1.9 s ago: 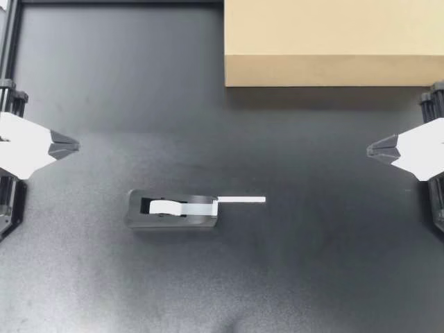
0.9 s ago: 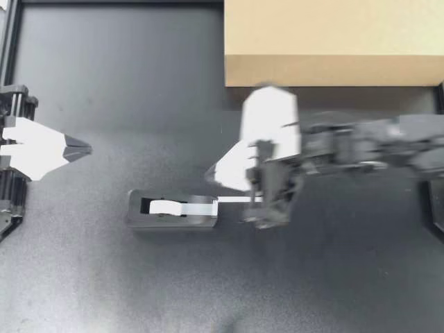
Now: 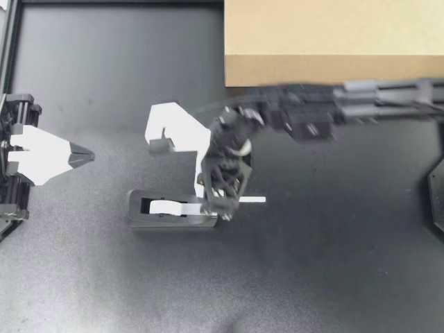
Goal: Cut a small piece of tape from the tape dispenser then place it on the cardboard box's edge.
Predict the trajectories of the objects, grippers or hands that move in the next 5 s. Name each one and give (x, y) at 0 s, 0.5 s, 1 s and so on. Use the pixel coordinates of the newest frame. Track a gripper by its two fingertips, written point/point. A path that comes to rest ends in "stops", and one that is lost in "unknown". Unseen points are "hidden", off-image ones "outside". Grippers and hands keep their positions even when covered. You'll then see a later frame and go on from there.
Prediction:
small piece of translucent white tape: (201, 209) (201, 209) (201, 209) (201, 209) (201, 209) (202, 209) (209, 210) (224, 211) (230, 208) (231, 200) (224, 164)
robot's left gripper: (79, 156)/(79, 156) (81, 157)/(81, 157) (85, 159)/(85, 159) (85, 159)/(85, 160) (85, 159)/(85, 159) (85, 160)/(85, 160) (85, 160)/(85, 160) (85, 160)/(85, 160) (85, 160)/(85, 160) (87, 160)/(87, 160) (127, 155)/(127, 162)
robot's right gripper: (201, 195)/(201, 195) (195, 191)/(198, 176) (194, 204)/(198, 191) (198, 208)/(202, 196) (199, 210)/(203, 199) (201, 206)/(201, 205) (199, 203)/(199, 203) (221, 205)/(222, 205) (224, 204)/(224, 203) (229, 197)/(229, 197) (223, 158)/(223, 158)

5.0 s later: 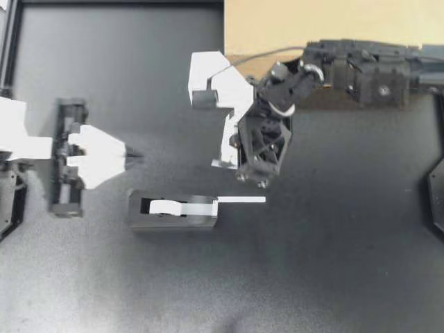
small piece of translucent white tape: (224, 164) (215, 160) (205, 155) (202, 154) (203, 154) (206, 138) (215, 100) (224, 61) (227, 46) stops
robot's left gripper: (127, 155)/(127, 162) (162, 142)/(161, 173) (177, 141)/(177, 172) (181, 146)/(181, 163) (181, 154)/(181, 155) (182, 150)/(182, 150) (200, 66)/(200, 67) (216, 46)/(217, 46) (214, 48)/(215, 48) stops
robot's right gripper: (223, 158)/(223, 158) (208, 149)/(208, 149) (202, 146)/(202, 146) (202, 146)/(202, 146) (202, 148)/(202, 147) (205, 157)/(207, 127) (252, 81)/(262, 55) (257, 30)/(259, 26) (244, 35)/(245, 34) (239, 44)/(239, 43) (233, 38)/(234, 37)

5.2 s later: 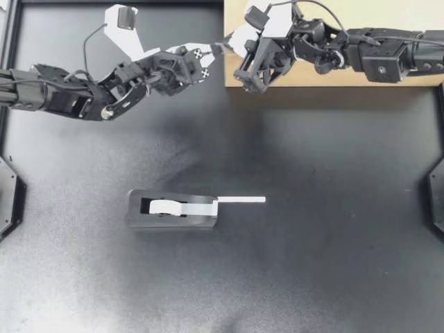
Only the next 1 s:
robot's left gripper: (212, 51)/(215, 50) (206, 61)/(218, 65) (200, 104)/(205, 122)
robot's right gripper: (233, 38)/(234, 37) (235, 21)/(235, 20) (243, 107)/(244, 106)

